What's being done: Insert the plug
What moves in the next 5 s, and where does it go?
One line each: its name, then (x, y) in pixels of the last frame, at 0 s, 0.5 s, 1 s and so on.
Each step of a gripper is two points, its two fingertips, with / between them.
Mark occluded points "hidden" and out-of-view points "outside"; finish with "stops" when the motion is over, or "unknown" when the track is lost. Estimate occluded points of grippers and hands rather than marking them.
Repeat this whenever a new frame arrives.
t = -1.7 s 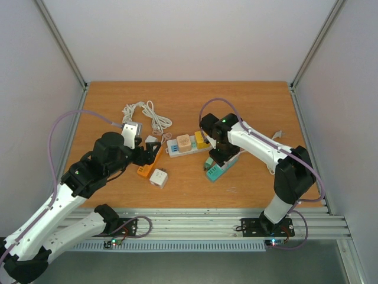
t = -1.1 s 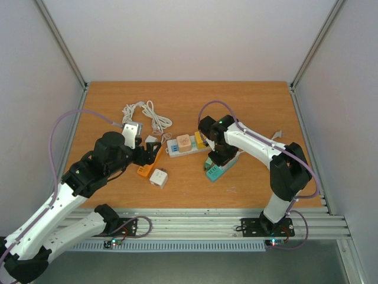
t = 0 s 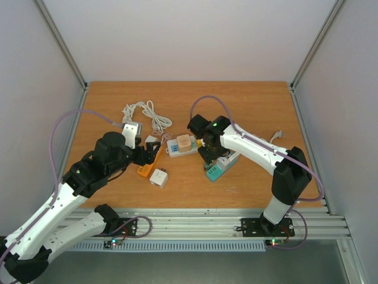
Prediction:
green plug adapter: (209, 163) (209, 163) (209, 163) hidden hidden (193, 139) (177, 125) (174, 121) (175, 118) (181, 121) (183, 132)
robot's left gripper: (141, 138)/(160, 144) (136, 137)/(156, 142) (136, 137)/(155, 142) (136, 137)/(156, 142) (136, 137)/(156, 142) (142, 138)/(162, 144) (163, 130)/(172, 135) (171, 125)/(172, 127) (174, 124)/(174, 125) (180, 126)/(182, 128) (179, 130)/(183, 135)
robot's right gripper: (208, 159)/(215, 149) (203, 160)/(213, 155) (202, 158)/(212, 156) (204, 161)/(212, 160) (200, 161)/(206, 161) (190, 141)/(196, 139) (175, 130)/(177, 126) (171, 126)/(172, 122) (172, 124)/(173, 119) (181, 127)/(189, 118) (184, 132)/(198, 122)

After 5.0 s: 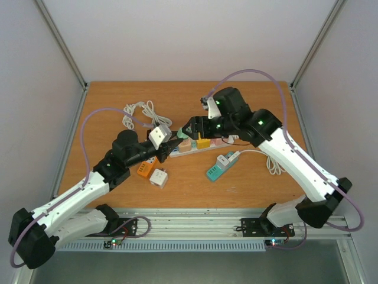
green plug adapter: (182, 133) (184, 136) (190, 132) hidden hidden hidden hidden hidden hidden hidden hidden
robot's left gripper: (179, 133)/(183, 138) (181, 135)/(184, 141) (170, 121)/(185, 141) (141, 113)/(163, 121) (123, 127)/(147, 136) stops
robot's right gripper: (182, 134)/(196, 125) (179, 137)/(190, 132) (186, 132)/(193, 128) (211, 123)/(219, 119) (200, 130)/(208, 126) (198, 133)/(206, 128) (198, 132)/(205, 127) (198, 132)/(205, 127) (198, 133)/(206, 128) (198, 135)/(206, 130) (199, 136)/(207, 132)

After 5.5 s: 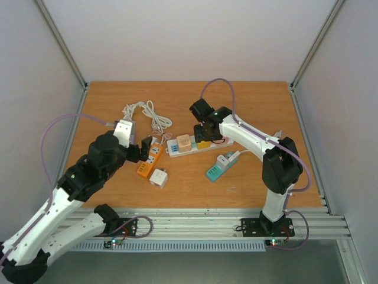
small white charger with pink cable: (151, 141) (151, 141) (151, 141) (151, 141) hidden (157, 127) (158, 127) (158, 128) (159, 130) (160, 132) hidden
robot's left gripper: (128, 130)/(152, 138) (139, 129)/(160, 131) (143, 137)/(156, 136) (145, 140)/(159, 139) (147, 141)/(158, 140) (149, 128)/(159, 124) (156, 129)/(162, 120) (158, 131)/(162, 121) (157, 136)/(159, 124) (133, 137)/(147, 124) (126, 152)/(141, 144)
robot's right gripper: (198, 137)/(210, 131) (202, 133)/(217, 125) (203, 145)/(217, 139) (201, 146)/(214, 140) (201, 146)/(214, 140) (186, 144)/(198, 137) (159, 145)/(170, 136) (152, 135)/(163, 127) (151, 132)/(155, 128) (155, 135)/(160, 132) (159, 144)/(165, 142)

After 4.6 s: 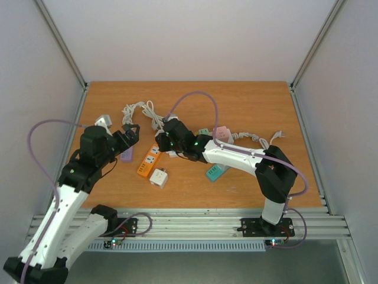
robot's left gripper: (122, 137)/(139, 127) (131, 161)/(145, 153) (140, 166)/(153, 159) (149, 172)/(159, 166) (141, 166)/(151, 160) (119, 156)/(134, 148) (97, 162)/(115, 150) (89, 159)/(110, 146) stops
robot's right gripper: (156, 139)/(161, 136) (161, 146)/(166, 144) (160, 150)/(165, 148) (163, 149)/(168, 146) (157, 151)/(162, 148) stops

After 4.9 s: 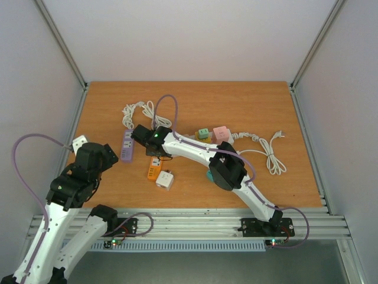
white cube adapter: (165, 180) (168, 181) (170, 182) (170, 182) (170, 182) (170, 182) (170, 182) (170, 182) (168, 183) (166, 172) (166, 162)
orange power strip: (156, 163) (159, 161) (161, 159) stops
robot's left gripper: (86, 160)/(110, 148) (87, 160)/(110, 148) (87, 160)/(111, 148) (87, 160)/(111, 148) (87, 160)/(111, 148) (87, 160)/(111, 148) (103, 154)/(127, 148) (117, 154)/(138, 152) (120, 155)/(141, 153) (131, 155)/(150, 157) (145, 148)/(159, 158)
robot's right gripper: (157, 150)/(162, 148) (158, 149)/(164, 146) (159, 146)/(163, 143) (159, 148)/(163, 144) (157, 146)/(162, 143) (156, 147)/(166, 137) (165, 159)/(178, 145) (165, 189)/(174, 171) (166, 189)/(171, 176) (164, 182)/(170, 170) (171, 160)/(177, 155)

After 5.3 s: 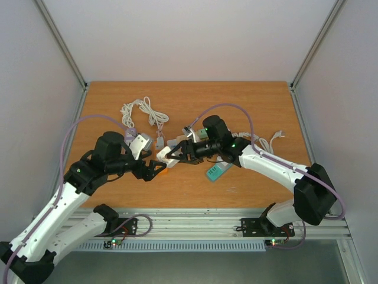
white cube adapter: (167, 157) (166, 161) (164, 163) (160, 161) (148, 142) (131, 126) (129, 124) (129, 127) stops
robot's left gripper: (153, 152)/(167, 166) (158, 157)/(170, 171) (160, 161)/(168, 170) (157, 159)/(166, 168) (139, 139)/(153, 141) (125, 126)/(137, 123) (124, 123)/(136, 121) (124, 126)/(136, 124) (124, 130)/(136, 127) stops
robot's right gripper: (169, 159)/(174, 156) (166, 162)/(171, 161) (164, 164)/(169, 164) (166, 162)/(174, 160) (185, 158)/(198, 152) (191, 164)/(204, 157) (199, 165)/(214, 156) (207, 157)/(226, 151) stops

